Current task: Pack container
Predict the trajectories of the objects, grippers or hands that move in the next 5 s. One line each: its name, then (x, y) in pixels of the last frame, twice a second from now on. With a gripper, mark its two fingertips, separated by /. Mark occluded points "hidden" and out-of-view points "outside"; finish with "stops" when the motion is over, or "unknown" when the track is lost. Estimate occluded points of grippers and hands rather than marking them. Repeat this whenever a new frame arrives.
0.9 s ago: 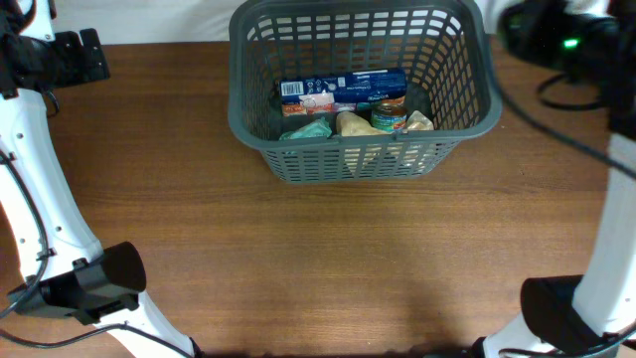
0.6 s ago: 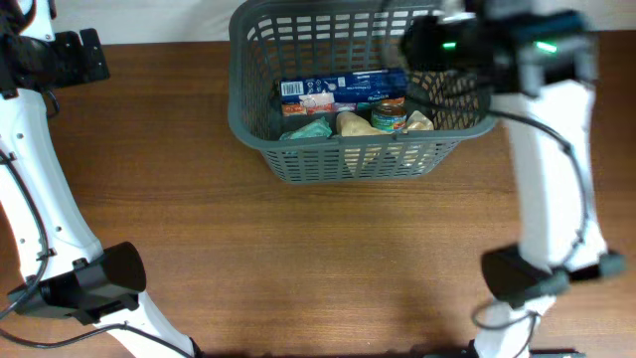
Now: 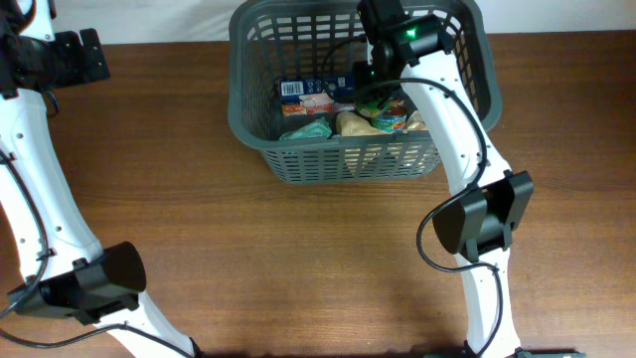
green-lidded jar: (370, 103) (368, 102) (346, 108) stops
robot's right gripper: (361, 92)/(386, 89) (353, 90)/(392, 86) (357, 86)/(406, 78) (510, 46)/(601, 48) (550, 90)/outside (619, 51)/outside outside (541, 213)/(572, 252) (515, 231)/(551, 265) (471, 235)/(524, 235) (453, 227)/(506, 216)

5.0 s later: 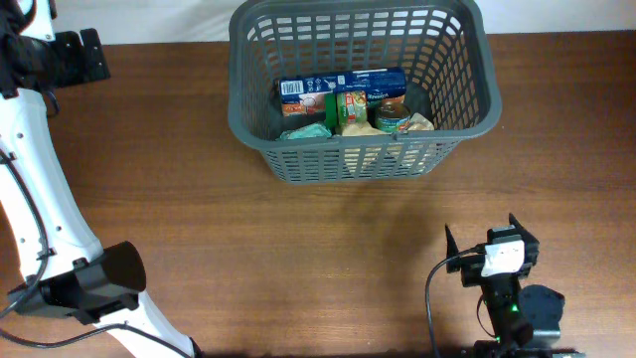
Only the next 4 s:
robot's left gripper: (40, 72)/(101, 59) (40, 72)/(101, 59) (40, 72)/(101, 59) (74, 99)/(139, 91) (121, 129)/(187, 126) (153, 212)/(209, 209) (161, 224)/(215, 221) stops

